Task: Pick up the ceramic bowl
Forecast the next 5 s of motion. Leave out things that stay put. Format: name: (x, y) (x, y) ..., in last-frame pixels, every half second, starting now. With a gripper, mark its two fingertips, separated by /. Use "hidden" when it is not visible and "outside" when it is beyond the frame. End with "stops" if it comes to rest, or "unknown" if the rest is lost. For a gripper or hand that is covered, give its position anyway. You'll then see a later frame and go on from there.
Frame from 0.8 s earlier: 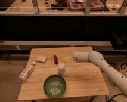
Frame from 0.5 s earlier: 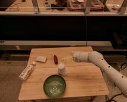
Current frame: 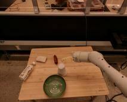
robot's right gripper: (70, 53)/(62, 60) (70, 53)/(62, 60) (70, 53)/(62, 60) (75, 55)/(67, 63) (75, 64)/(67, 72) (72, 69)/(64, 77) (70, 71)/(62, 79) (69, 73)/(61, 80) (66, 75)/(60, 79) (65, 76)/(60, 80) (65, 77)/(60, 80)

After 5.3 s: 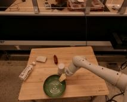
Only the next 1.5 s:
green ceramic bowl: (55, 86) (55, 86) (54, 87) (59, 88)
robot's right gripper: (64, 77)/(59, 81) (63, 79)/(59, 82) (61, 81)/(61, 81) (65, 78)/(65, 79)

